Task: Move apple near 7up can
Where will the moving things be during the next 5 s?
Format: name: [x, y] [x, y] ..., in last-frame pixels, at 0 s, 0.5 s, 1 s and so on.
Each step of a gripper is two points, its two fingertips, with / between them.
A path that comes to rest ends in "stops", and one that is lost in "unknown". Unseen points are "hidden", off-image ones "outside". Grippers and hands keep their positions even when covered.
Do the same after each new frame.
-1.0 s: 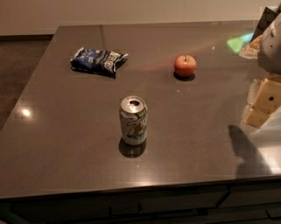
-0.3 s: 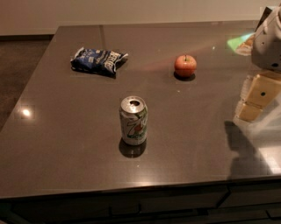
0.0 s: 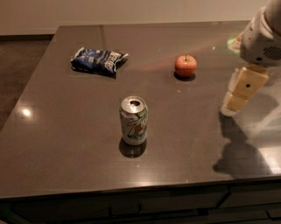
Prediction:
red apple: [185, 66] [185, 66] [185, 66] [185, 66] [185, 66] [185, 66] [186, 66] [185, 68] [183, 72] [171, 87] [160, 100]
robot gripper: [227, 112]/[230, 47] [206, 91]/[219, 41] [194, 80]/[212, 41] [184, 76]/[205, 42] [176, 72]/[198, 44] [174, 74]/[194, 49] [177, 74]/[190, 55] [180, 75]/[185, 60] [181, 81]/[182, 64] [174, 97]/[168, 76] [166, 112]/[155, 87]

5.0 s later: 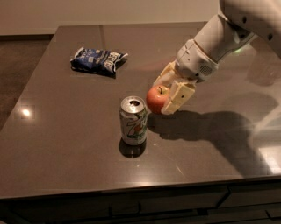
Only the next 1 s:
red apple: [160, 100] [153, 109] [150, 115]
robot gripper: [166, 112]/[155, 87] [160, 122]/[148, 96] [157, 128]/[144, 103]

